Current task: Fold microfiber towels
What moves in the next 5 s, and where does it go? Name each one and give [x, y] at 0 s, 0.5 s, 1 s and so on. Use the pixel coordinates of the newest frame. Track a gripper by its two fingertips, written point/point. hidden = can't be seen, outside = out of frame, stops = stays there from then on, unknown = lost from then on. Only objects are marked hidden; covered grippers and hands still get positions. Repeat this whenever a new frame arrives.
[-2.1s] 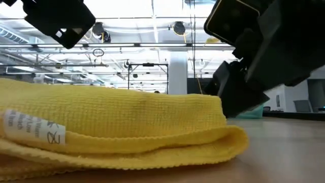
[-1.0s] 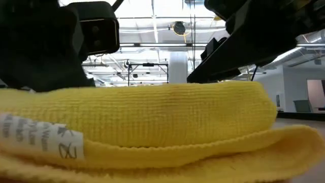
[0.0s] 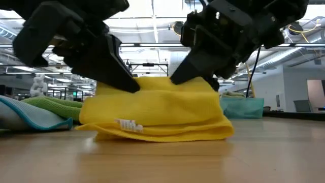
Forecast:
yellow microfiber towel: [155, 111] [155, 104] [178, 71] [196, 48] [197, 64] [198, 81] [200, 94] [202, 97] [206, 98] [210, 99] [210, 102]
robot's left gripper: [138, 89]/[138, 90] [139, 78]/[139, 79] [142, 28]/[145, 20] [145, 44]/[151, 43] [149, 57]/[153, 57] [152, 59]/[154, 59] [156, 56]/[157, 56] [155, 58]/[155, 57] stops
robot's right gripper: [170, 84]/[173, 103] [173, 98]/[172, 101] [203, 62]/[203, 62] [201, 42]/[201, 42] [204, 52]/[204, 52] [203, 78]/[203, 78] [197, 89]/[198, 89] [199, 90]/[202, 92] [206, 87]/[212, 90] [212, 89]/[219, 92] [221, 85]/[227, 87]

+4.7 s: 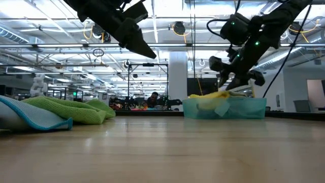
robot's left gripper: [155, 58]/[155, 57] [154, 59]/[154, 58] [152, 61]/[152, 61] [145, 67]/[146, 67] [145, 66]/[147, 66] [146, 64]/[149, 63] [146, 62]/[149, 62] [147, 61]/[150, 60] [147, 61]/[150, 61] [149, 59]/[152, 59] [146, 62]/[150, 61]
robot's right gripper: [219, 86]/[226, 88] [220, 93]/[222, 94] [218, 93]/[219, 93] [203, 74]/[203, 74] [206, 111]/[206, 111] [206, 96]/[206, 96] [220, 90]/[220, 90] [211, 103]/[211, 103] [207, 99]/[207, 99] [207, 97]/[207, 97] [206, 95]/[206, 95]

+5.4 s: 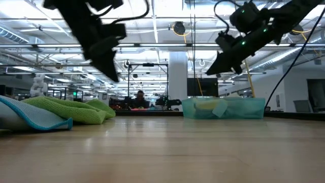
green microfiber towel: [71, 110] [69, 111] [68, 111] [68, 112] [68, 112] [68, 112] [68, 112] [79, 102] [117, 93] [139, 89] [138, 90]
robot's left gripper: [118, 80]/[120, 81] [68, 112]/[72, 114] [63, 109]/[75, 110] [99, 86]/[106, 91] [103, 101]/[103, 104] [88, 110]/[87, 111] [89, 111]/[89, 111] [114, 83]/[114, 83] [155, 51]/[155, 52] [157, 46]/[157, 46] [155, 53]/[155, 53]
robot's right gripper: [207, 73]/[207, 73] [211, 71]/[211, 71] [216, 73]/[216, 73] [227, 81]/[227, 81] [226, 82]/[226, 82] [223, 78]/[223, 78] [224, 73]/[224, 73] [220, 72]/[220, 72] [203, 58]/[205, 64] [176, 50]/[176, 56] [173, 58]/[173, 58]

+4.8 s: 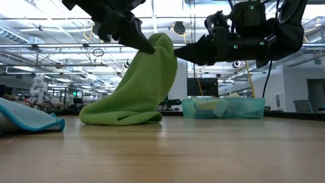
green microfiber towel: [138, 89] [138, 92] [136, 94] [134, 96] [136, 95] [138, 95] [138, 97] [137, 97] [143, 94] [151, 95] [156, 101]
robot's left gripper: [154, 52]/[154, 52] [148, 62]/[148, 62] [146, 64]/[146, 64] [142, 68]/[142, 68] [151, 65]/[151, 65] [150, 68]/[150, 68] [149, 70]/[149, 70] [143, 58]/[143, 58] [137, 63]/[138, 64] [132, 74]/[134, 76] [140, 81]/[139, 82]
robot's right gripper: [172, 53]/[172, 54] [174, 60]/[174, 60] [173, 66]/[173, 68] [168, 69]/[169, 71] [166, 65]/[167, 67] [167, 68]/[167, 68] [168, 70]/[168, 70] [165, 58]/[165, 58] [164, 51]/[164, 51] [166, 48]/[166, 48] [168, 69]/[168, 69]

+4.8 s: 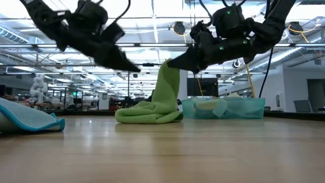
green microfiber towel: [155, 101] [156, 102] [151, 101] [140, 91] [140, 94] [145, 104] [145, 106] [148, 109] [149, 109] [149, 109] [154, 110]
robot's left gripper: [141, 70]/[140, 70] [139, 105]/[139, 106] [138, 106]/[138, 106] [131, 67]/[131, 67] [118, 48]/[118, 48] [121, 76]/[118, 78] [118, 81]/[113, 86] [106, 89]/[101, 103] [90, 86]/[86, 92] [111, 97]/[108, 103] [119, 117]/[118, 122]
robot's right gripper: [167, 65]/[167, 65] [168, 69]/[168, 69] [168, 71]/[168, 71] [172, 75]/[173, 75] [172, 80]/[172, 80] [173, 79]/[173, 79] [173, 79]/[173, 79] [175, 84]/[175, 84] [174, 81]/[174, 82] stops

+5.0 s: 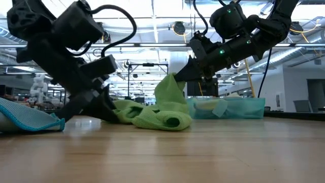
green microfiber towel: [154, 110] [151, 109] [151, 109] [151, 109] [151, 110] [151, 110] [151, 109] [151, 109] [142, 100] [133, 101] [134, 98]
robot's left gripper: [119, 117]/[118, 122] [119, 104]/[119, 104] [120, 104]/[119, 105] [120, 104]/[119, 106] [120, 102]/[119, 104] [114, 103]/[114, 104] [110, 108]/[109, 109] [111, 110]/[111, 110] [114, 58]/[114, 58] [111, 50]/[111, 50] [117, 40]/[117, 40]
robot's right gripper: [173, 80]/[173, 81] [174, 81]/[174, 82] [174, 81]/[174, 82] [174, 81]/[174, 81] [173, 81]/[174, 81] [173, 81]/[173, 81] [173, 80]/[173, 80] [171, 77]/[172, 78] [177, 78]/[177, 86] [172, 67]/[176, 78] [152, 83]/[162, 89]

